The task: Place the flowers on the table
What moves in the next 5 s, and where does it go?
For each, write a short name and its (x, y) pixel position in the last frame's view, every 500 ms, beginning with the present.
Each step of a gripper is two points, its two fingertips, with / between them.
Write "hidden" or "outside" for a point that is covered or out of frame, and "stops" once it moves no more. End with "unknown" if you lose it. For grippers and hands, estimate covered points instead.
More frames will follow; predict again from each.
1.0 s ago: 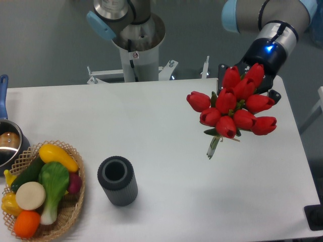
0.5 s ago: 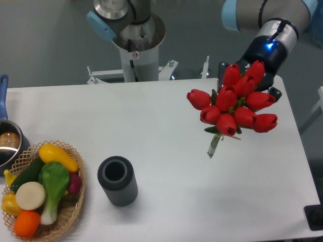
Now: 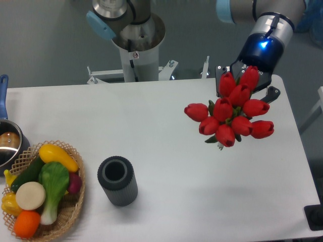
red tulip bouquet: (231, 112) (225, 134) (207, 157) (195, 173) (193, 180) (190, 186) (186, 191) (186, 192) (188, 195) stops
gripper: (233, 126)/(220, 120) (233, 137)/(220, 132) (216, 157)/(204, 153) (202, 171)/(192, 167) (198, 180)/(189, 175) (198, 184)/(189, 179) (191, 187)/(183, 182) (192, 188)/(183, 182) (201, 192)/(183, 180) (220, 190)/(194, 174) (255, 166)/(223, 155)

